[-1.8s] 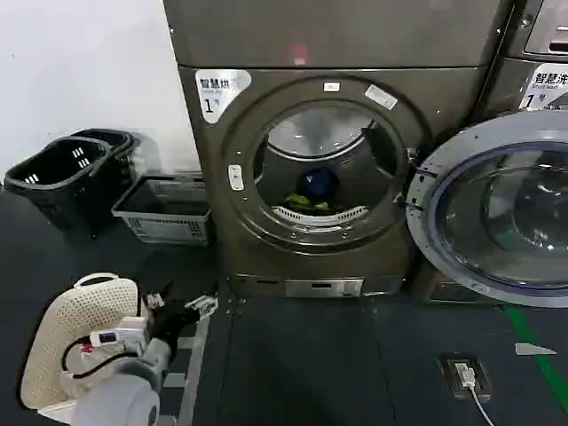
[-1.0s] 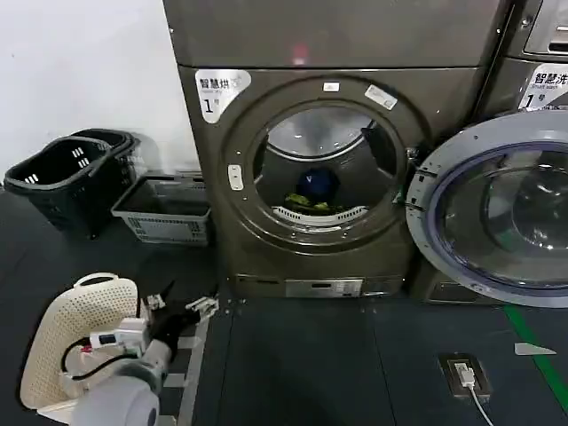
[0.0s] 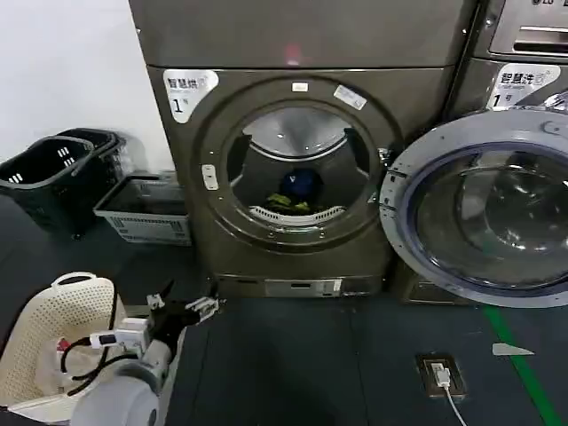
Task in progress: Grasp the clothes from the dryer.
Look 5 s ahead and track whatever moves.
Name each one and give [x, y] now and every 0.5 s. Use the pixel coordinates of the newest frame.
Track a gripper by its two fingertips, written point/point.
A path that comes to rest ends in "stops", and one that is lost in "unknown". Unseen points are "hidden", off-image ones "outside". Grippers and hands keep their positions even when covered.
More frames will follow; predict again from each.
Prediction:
yellow-green cloth: [289, 205] [275, 205] [262, 204] [256, 204] [250, 205] [246, 206] [246, 212] [246, 222] [245, 236] [243, 250] [244, 266]

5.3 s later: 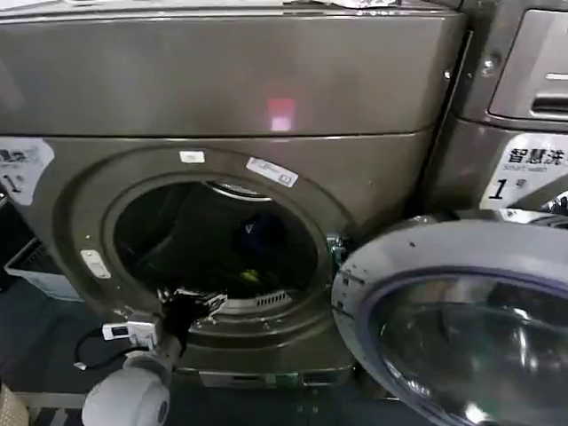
yellow-green cloth: [244, 276] [244, 293] [243, 302] [243, 301] [243, 300] [243, 300] [243, 300] [246, 300] [255, 296] [268, 290] [269, 279]
left gripper: [177, 277]/[226, 288] [184, 277]/[231, 287] [195, 274]/[238, 284] [211, 265]/[247, 277] [227, 267]/[251, 285] [243, 277]/[252, 303] [246, 283]/[253, 306] [249, 291]/[254, 302] [254, 290]/[258, 295] [261, 282]/[264, 288] [258, 267]/[262, 272]

